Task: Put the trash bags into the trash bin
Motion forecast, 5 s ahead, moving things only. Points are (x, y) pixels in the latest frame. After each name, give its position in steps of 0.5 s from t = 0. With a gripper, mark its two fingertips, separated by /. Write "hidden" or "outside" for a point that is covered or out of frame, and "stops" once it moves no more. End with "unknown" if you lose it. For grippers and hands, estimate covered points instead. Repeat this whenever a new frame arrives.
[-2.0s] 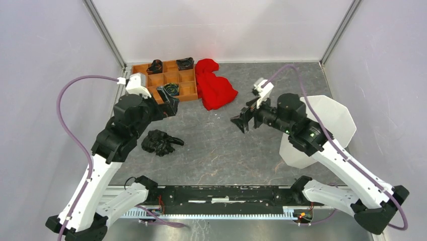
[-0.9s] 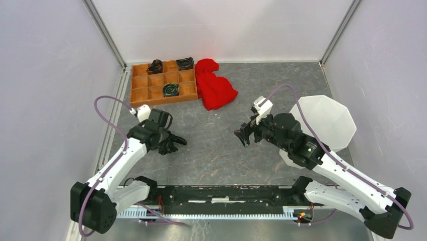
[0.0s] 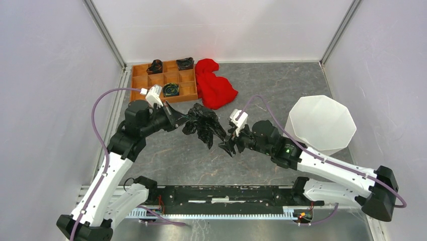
black trash bag: (204, 125) (204, 126) (211, 145) (220, 147) (227, 143) (231, 137) (226, 102) (220, 116) (220, 139) (226, 142) (227, 142)
robot's left gripper: (190, 117)/(190, 117) (191, 120)/(191, 120) (178, 122)/(187, 118) (188, 143)/(201, 139) (215, 151)/(225, 150) (228, 143)/(228, 143) (200, 74)/(200, 74) (183, 135)/(200, 136) (182, 130)/(199, 130) (193, 138)/(204, 133) (207, 140)/(214, 135)
robot's right gripper: (219, 144)/(228, 131) (224, 133)/(224, 133) (230, 156)/(230, 156) (233, 141)/(233, 141) (233, 138)/(233, 138) (234, 136)/(234, 136) (235, 93)/(235, 93) (228, 135)/(228, 135) (227, 119)/(227, 119) (236, 125)/(236, 125) (235, 128)/(235, 128)

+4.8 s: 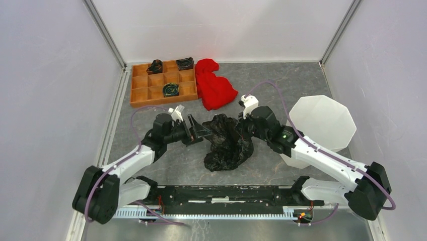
black trash bag: (227, 142) (226, 142) (212, 103) (204, 86) (205, 98) (205, 105) (209, 119) (209, 124) (210, 121) (211, 115) (211, 113)
robot's left gripper: (203, 139)/(212, 133) (211, 133)/(211, 133) (171, 66)/(171, 66) (186, 130)/(186, 130) (185, 102)/(185, 102) (190, 95)/(190, 95) (182, 128)/(182, 128) (185, 90)/(185, 90) (190, 93)/(190, 93) (182, 91)/(182, 91) (184, 94)/(184, 94)
robot's right gripper: (236, 127)/(236, 127) (236, 127)/(236, 127) (244, 81)/(244, 81) (227, 135)/(227, 135) (228, 112)/(228, 112) (220, 122)/(220, 122) (238, 152)/(238, 152) (239, 124)/(239, 124) (241, 124)/(242, 123) (244, 111)/(249, 108) (244, 120)/(261, 105)

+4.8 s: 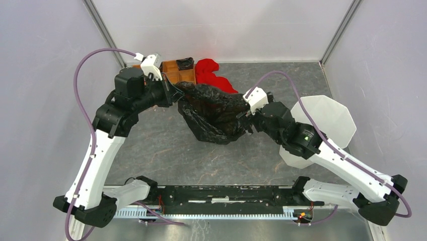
black trash bag: (212, 112) (207, 116) (202, 121) (198, 125) (199, 128) (199, 128) (205, 97) (213, 76) (211, 103) (198, 120) (189, 124)
robot's left gripper: (184, 93)/(184, 93) (186, 93)/(186, 93) (188, 92)/(188, 92) (178, 117)/(195, 113) (202, 142)/(220, 142) (201, 148)/(214, 148) (191, 118)/(191, 118) (182, 89)/(182, 89) (170, 113)/(170, 113) (161, 104)/(161, 104) (159, 105)/(159, 105)
robot's right gripper: (244, 119)/(261, 106) (227, 114)/(243, 96) (210, 100)/(211, 99) (221, 94)/(221, 94) (224, 95)/(224, 95) (225, 97)/(225, 97) (240, 93)/(240, 93) (243, 92)/(243, 92) (238, 109)/(238, 109) (236, 125)/(248, 116) (265, 111)/(285, 102)

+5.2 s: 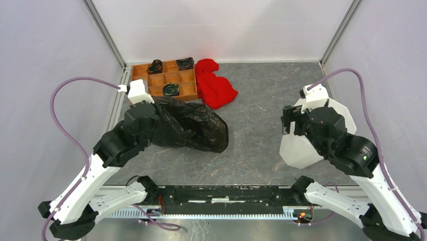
black trash bag: (187, 125) (187, 125) (184, 124) (179, 124) (171, 126) (160, 127) (149, 125) (142, 123) (201, 79) (277, 74) (292, 81)
white trash bin: (318, 130) (318, 130) (291, 121) (270, 117) (266, 118) stops
robot's left gripper: (162, 105)/(162, 105) (162, 106)/(162, 106) (155, 105)/(155, 105) (153, 103)/(153, 103) (149, 100)/(149, 100) (136, 90)/(136, 90) (124, 86)/(124, 86) (111, 83)/(111, 83) (152, 55)/(152, 55) (279, 68)/(279, 68) (265, 62)/(265, 62)
robot's right gripper: (282, 116)/(304, 112) (286, 122)/(293, 120) (264, 119)/(264, 119) (240, 122)/(241, 121) (239, 115)/(257, 101) (197, 115)/(211, 97) (187, 116)/(202, 103) (190, 119)/(190, 118) (247, 72)/(247, 72) (312, 68)/(312, 68) (312, 71)/(312, 71)

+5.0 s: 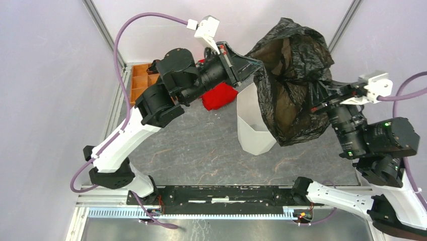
black trash bag: (292, 81) (266, 79) (283, 80) (287, 79) (272, 89) (268, 94) (264, 97) (264, 97) (265, 97) (263, 95) (275, 92)
robot's left gripper: (263, 62)/(263, 62) (245, 62)/(245, 62) (243, 60)/(243, 60) (271, 55)/(271, 55) (268, 63)/(268, 63) (267, 65)/(267, 65) (273, 64)/(273, 64) (271, 63)/(271, 63) (267, 58)/(267, 58) (268, 57)/(268, 57) (216, 78)/(236, 82)
robot's right gripper: (308, 71)/(308, 71) (282, 73)/(282, 73) (310, 73)/(310, 73) (333, 64)/(333, 64) (288, 68)/(288, 68) (279, 76)/(286, 73) (245, 79)/(267, 68) (245, 75)/(260, 67) (251, 84)/(274, 70) (254, 74)/(256, 73) (276, 68)/(276, 68)

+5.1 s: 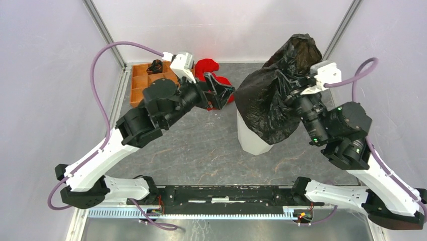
black trash bag: (278, 91) (281, 88) (276, 93) (272, 87) (258, 91) (248, 93) (248, 93) (248, 89) (244, 93) (237, 101) (234, 109)
white trash bin: (266, 118) (266, 118) (266, 118) (266, 118) (255, 123) (238, 125) (237, 125) (238, 125) (236, 126) (232, 127) (231, 127)
robot's left gripper: (214, 84)/(234, 87) (251, 96)/(265, 99) (236, 102)/(255, 106) (227, 101)/(241, 102) (228, 106)/(229, 107) (207, 109)/(222, 109) (201, 109)/(211, 118) (249, 126)/(260, 134) (226, 122)/(243, 126) (211, 109)/(230, 117) (176, 85)/(195, 82)
robot's right gripper: (278, 68)/(278, 68) (270, 64)/(270, 64) (260, 73)/(260, 73) (256, 69)/(256, 69) (244, 67)/(244, 67) (238, 71)/(238, 71) (241, 67)/(241, 67) (238, 65)/(238, 65) (234, 76)/(234, 76) (231, 89)/(231, 89) (226, 116)/(226, 116)

